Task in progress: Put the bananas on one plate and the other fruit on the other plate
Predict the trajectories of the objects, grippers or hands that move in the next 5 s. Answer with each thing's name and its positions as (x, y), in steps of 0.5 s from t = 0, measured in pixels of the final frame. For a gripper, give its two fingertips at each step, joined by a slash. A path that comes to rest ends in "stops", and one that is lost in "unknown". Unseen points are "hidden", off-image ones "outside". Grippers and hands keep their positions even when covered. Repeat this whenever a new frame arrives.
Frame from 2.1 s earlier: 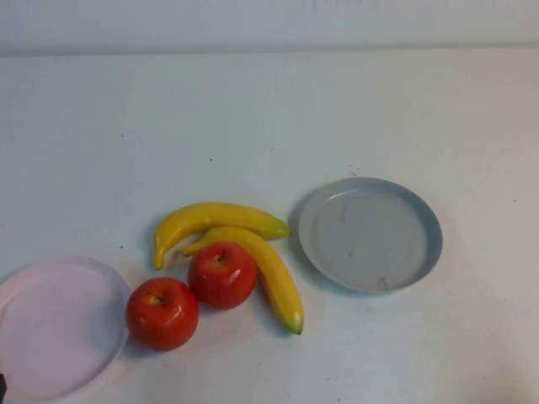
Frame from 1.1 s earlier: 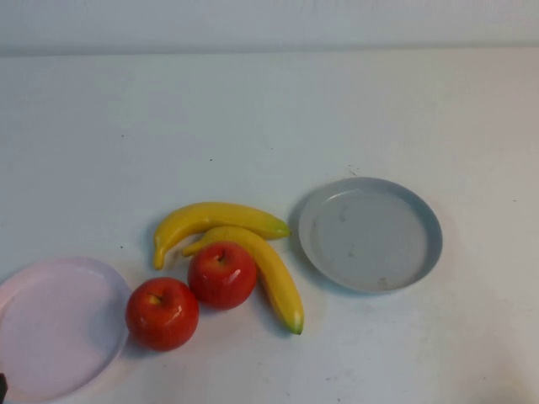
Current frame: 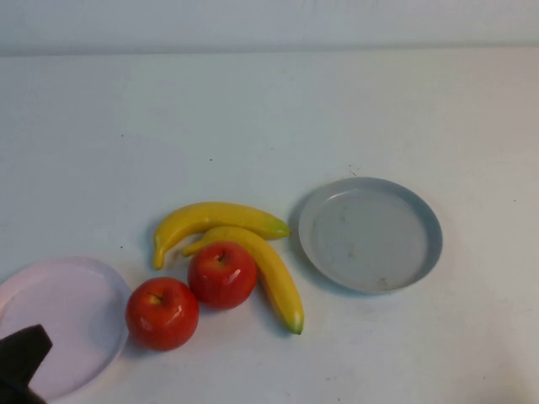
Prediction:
red apple: (162, 314) (162, 314) (162, 314) (162, 314) (162, 314) (164, 314) (122, 309) (81, 304) (56, 300) stops
robot's left gripper: (38, 338)/(38, 337) (73, 310)/(73, 310) (153, 288)/(156, 290) (133, 270)/(177, 307) (140, 283)/(181, 320) (145, 284)/(184, 320) (115, 253)/(155, 286) (19, 279)/(70, 295) (23, 271)/(82, 286) (161, 210)/(207, 243) (206, 232)/(242, 276)

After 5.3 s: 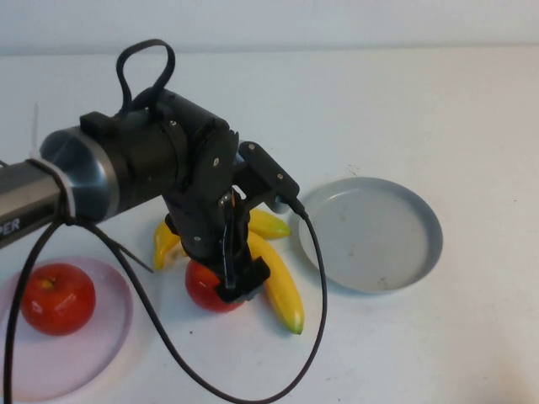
red apple: (220, 279) (219, 279) (220, 280) (220, 279) (220, 277) (221, 275) (225, 270) (223, 267) (164, 296) (91, 333) (33, 361)
robot's left gripper: (206, 247)/(239, 290) (208, 249)/(234, 286) (208, 249)/(234, 284) (205, 230)/(225, 256) (194, 222)/(229, 268) (204, 245)/(236, 288) (208, 241)/(239, 285) (210, 239)/(237, 278) (169, 218)/(206, 258) (114, 232)/(158, 269) outside/(46, 386)

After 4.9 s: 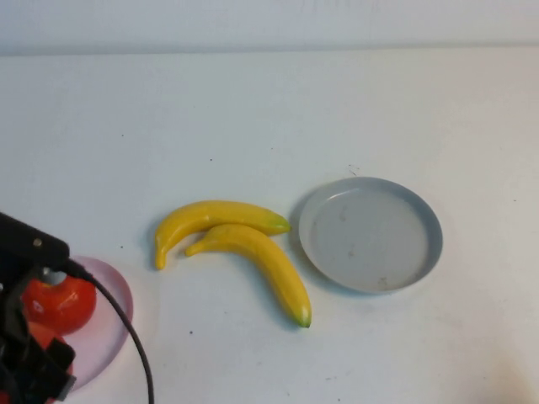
red apple: (58, 299) (62, 291) (63, 286) (63, 284) (61, 282) (59, 280) (57, 277) (57, 277) (58, 288) (56, 291) (40, 295)
red apple: (32, 362) (36, 360) (28, 354) (10, 327) (10, 329) (14, 340) (18, 350) (31, 353) (38, 377) (46, 370) (45, 354)
pink plate: (55, 328) (55, 329) (55, 329) (55, 329) (54, 329) (54, 329) (53, 328) (53, 328) (54, 342) stops
robot's left gripper: outside/(50, 376) (4, 348)/(60, 363) (0, 344)/(65, 357) outside/(23, 312) outside/(66, 352) (21, 332)/(83, 345) outside/(49, 351) (3, 351)/(70, 357) outside/(66, 377) (9, 368)/(76, 369) (31, 322)/(94, 327)

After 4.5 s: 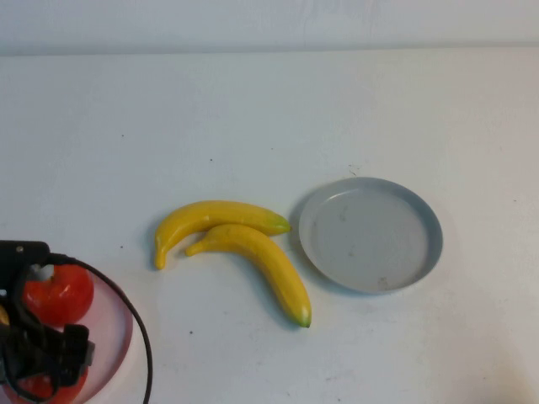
red apple: (56, 291) (40, 295) (23, 300) (26, 296) (32, 292) (30, 294) (25, 280) (17, 288) (13, 293) (10, 294) (9, 294)
red apple: (46, 370) (45, 354) (43, 338) (48, 336) (53, 341) (54, 358) (84, 314) (92, 303) stops
pink plate: (54, 342) (54, 342) (54, 342) (54, 342) (54, 342) (54, 342) (52, 333) stops
robot's left gripper: (9, 368)/(76, 369) (31, 322)/(94, 327) (11, 312)/(78, 315) (12, 308)/(78, 313) (25, 319)/(91, 320) (19, 338)/(84, 345) (54, 288)/(113, 296) (48, 260)/(110, 266) (20, 257)/(27, 257) outside (0, 299)/(1, 299)

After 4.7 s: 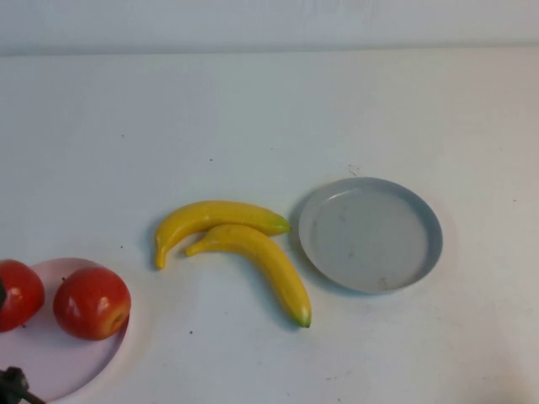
yellow banana: (262, 263) (262, 263) (262, 263) (262, 263) (262, 263) (262, 263) (262, 263) (262, 263) (262, 263) (262, 263) (263, 247)
robot's right gripper: outside outside outside outside outside outside outside (487, 236)/(487, 236) (305, 272)/(315, 263) (265, 257)/(285, 239) (267, 272)/(286, 255)

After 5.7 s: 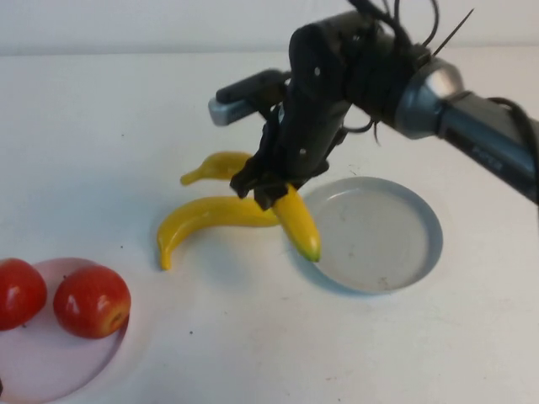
yellow banana: (265, 193) (420, 183) (397, 221) (391, 223) stops
yellow banana: (216, 220) (216, 220) (216, 220) (216, 220) (216, 220) (216, 220) (216, 220) (216, 222) (222, 196) (239, 135) (254, 81)
robot's right gripper: (267, 200)/(288, 188) (418, 194)/(444, 190) (395, 231)/(419, 228) (386, 214)/(418, 209) (285, 198)/(294, 172) (233, 200)/(237, 169) (255, 225)/(257, 195) (262, 233)/(267, 210) (269, 220)/(279, 205) (269, 137)/(290, 130) (309, 141)/(334, 135)

